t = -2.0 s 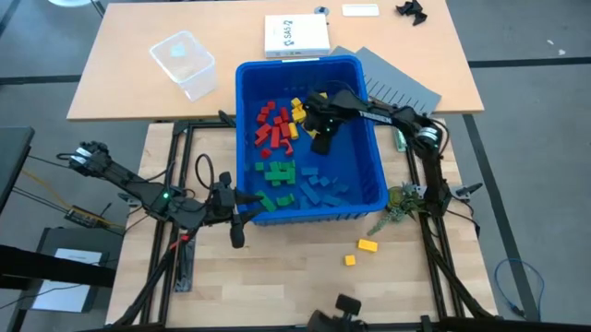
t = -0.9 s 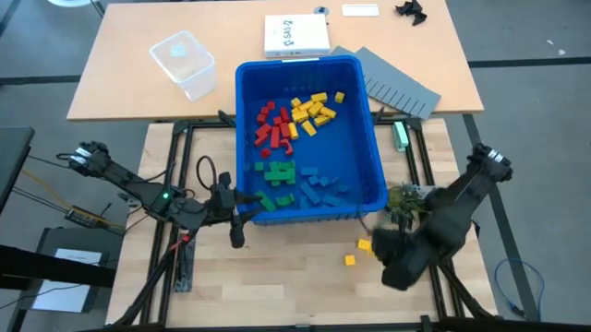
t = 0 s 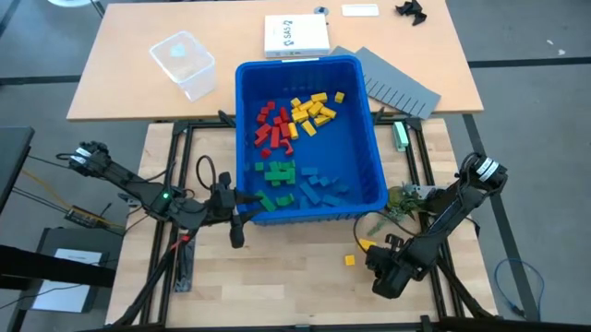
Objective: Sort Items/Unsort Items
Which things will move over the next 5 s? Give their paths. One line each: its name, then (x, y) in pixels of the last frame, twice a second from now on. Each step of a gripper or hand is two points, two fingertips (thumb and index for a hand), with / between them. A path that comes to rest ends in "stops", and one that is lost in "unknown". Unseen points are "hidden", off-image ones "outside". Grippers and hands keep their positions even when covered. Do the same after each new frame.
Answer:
hand on the left: outside outside outside (168, 293)/(148, 280) (172, 282)/(152, 269) (177, 266)/(158, 255) (181, 253)/(163, 242) (182, 254)/(163, 243) (180, 255)/(162, 243) (178, 256)/(161, 243) (176, 259)/(158, 246)
robot's left gripper: (263, 198)/(266, 208) (257, 178)/(261, 187) (198, 87)/(208, 93) (195, 64)/(203, 68) (189, 59)/(201, 65) (198, 60)/(208, 65) (202, 60)/(211, 65) (203, 62)/(213, 66) (188, 60)/(198, 66) (191, 71)/(199, 78) (197, 79)/(198, 80)
robot's right gripper: (377, 272)/(378, 265) (380, 280)/(383, 265) (369, 252)/(371, 237) (359, 229)/(363, 215) (356, 226)/(362, 213) stops

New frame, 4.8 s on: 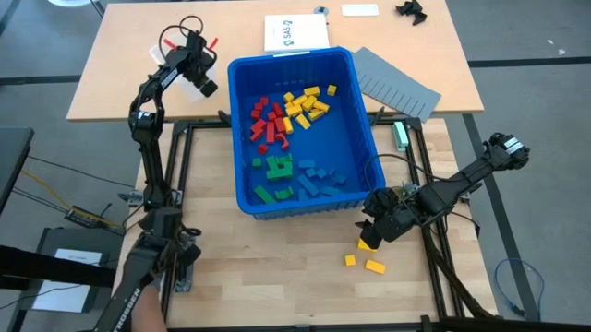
clear plastic container: (182, 65) (171, 33) (177, 16) (216, 44) (241, 119) (244, 189) (224, 262) (210, 261) (209, 251) (211, 244) (211, 244)
hand on the left: (177, 256)/(161, 243) (173, 266)/(153, 252) (171, 311)/(148, 299) outside outside outside outside outside outside outside outside
robot's left gripper: (195, 76)/(199, 81) (195, 61)/(196, 62) (202, 47)/(203, 48) (230, 78)/(231, 80) (238, 162)/(239, 164) (228, 233)/(229, 235) (203, 295)/(202, 297) (196, 299)/(196, 301) (218, 278)/(219, 286) (236, 273)/(238, 290) (243, 259)/(245, 277)
robot's right gripper: (356, 223)/(362, 211) (357, 224)/(364, 212) (362, 233)/(366, 219) (363, 236)/(367, 222) (364, 238)/(368, 224) (364, 238)/(368, 224) (364, 237)/(367, 223) (364, 238)/(367, 224) (367, 257)/(367, 242) (370, 268)/(369, 252) (374, 254)/(375, 241)

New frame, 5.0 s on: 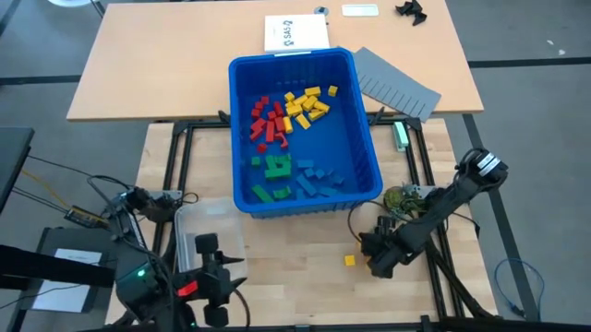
yellow rectangular block: (368, 245) (363, 251) (340, 270) (331, 276) (328, 276) (321, 276) (294, 263) (249, 250) (225, 248) (231, 259) (235, 265)
robot's left gripper: (243, 259)/(245, 277) (247, 259)/(250, 276) (285, 258)/(284, 273) (318, 263)/(313, 279) (328, 270)/(321, 286) (330, 271)/(326, 283) (296, 254)/(296, 267) (246, 247)/(250, 259) (211, 236)/(217, 245) (212, 234)/(223, 247) (219, 234)/(230, 249)
robot's right gripper: (374, 254)/(375, 241) (368, 254)/(369, 246) (345, 280)/(342, 271) (335, 288)/(331, 279) (332, 283)/(328, 275) (333, 284)/(328, 274) (350, 274)/(340, 254) (346, 262)/(343, 244) (348, 262)/(346, 246) (363, 262)/(362, 245) (374, 275)/(375, 261)

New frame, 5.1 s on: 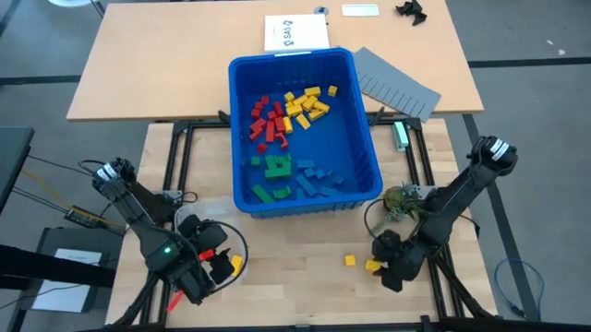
yellow rectangular block: (375, 267) hidden hidden (333, 280) (319, 281) (305, 282) (277, 266) (249, 251) hidden hidden hidden
robot's left gripper: (219, 234)/(230, 249) (220, 234)/(231, 248) (246, 239)/(253, 256) (294, 263)/(292, 284) (308, 280)/(304, 295) (309, 281)/(307, 292) (299, 276)/(299, 281) (259, 246)/(261, 251) (225, 241)/(228, 245) (215, 236)/(224, 250) (226, 235)/(236, 251)
robot's right gripper: (374, 275)/(375, 262) (373, 276)/(374, 263) (369, 276)/(369, 268) (337, 286)/(336, 276) (317, 292)/(314, 283) (306, 288)/(302, 278) (321, 290)/(315, 276) (347, 273)/(345, 259) (355, 263)/(355, 251) (354, 270)/(352, 251) (349, 269)/(347, 255)

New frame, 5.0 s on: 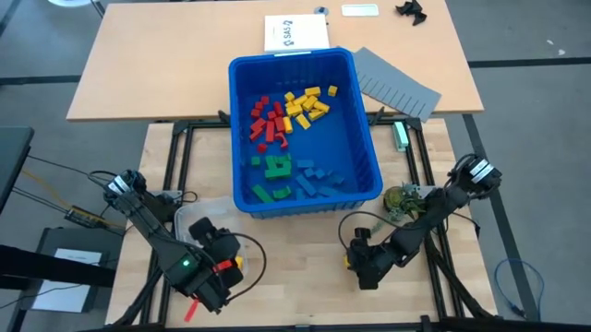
small yellow cube: (350, 260) (341, 270) (312, 281) (310, 282) (308, 283) (304, 274) hidden hidden hidden hidden hidden
robot's left gripper: (226, 235)/(236, 251) (260, 248)/(265, 266) (301, 276)/(297, 293) (310, 275)/(306, 291) (316, 275)/(312, 290) (308, 267)/(309, 278) (256, 238)/(260, 248) (218, 231)/(224, 241) (230, 219)/(239, 234) (240, 213)/(248, 229) (243, 205)/(253, 220)
robot's right gripper: (349, 269)/(347, 255) (340, 275)/(339, 266) (311, 291)/(308, 282) (309, 292)/(305, 284) (308, 292)/(304, 284) (316, 295)/(307, 280) (319, 265)/(313, 247) (313, 256)/(309, 239) (302, 230)/(299, 212) (292, 145)/(298, 129) (295, 114)/(301, 102)

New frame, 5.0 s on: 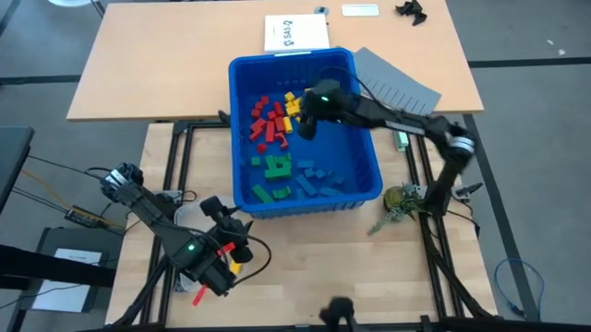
yellow rectangular block: hidden hidden hidden (301, 107) (280, 156) (254, 198) (234, 219) (225, 234) (222, 257) (221, 262) (221, 262)
hand on the right: outside (344, 293)/(353, 274) (340, 288)/(347, 272) (340, 314)/(348, 300) outside outside outside outside outside outside outside
robot's left gripper: (243, 205)/(253, 220) (243, 202)/(252, 217) (244, 203)/(253, 218) (244, 203)/(253, 218) (246, 200)/(256, 216) (237, 173)/(250, 192) (234, 165)/(249, 183) (234, 166)/(249, 183) (234, 169)/(249, 187) (235, 170)/(249, 188) (244, 168)/(258, 183)
robot's right gripper: (295, 114)/(301, 102) (318, 119)/(318, 108) (316, 123)/(315, 113) (308, 116)/(308, 113) (281, 158)/(280, 155) (255, 203)/(254, 199) (227, 229)/(225, 224) (222, 238)/(220, 228) (243, 217)/(241, 210) (273, 174)/(273, 167) (308, 105)/(316, 91)

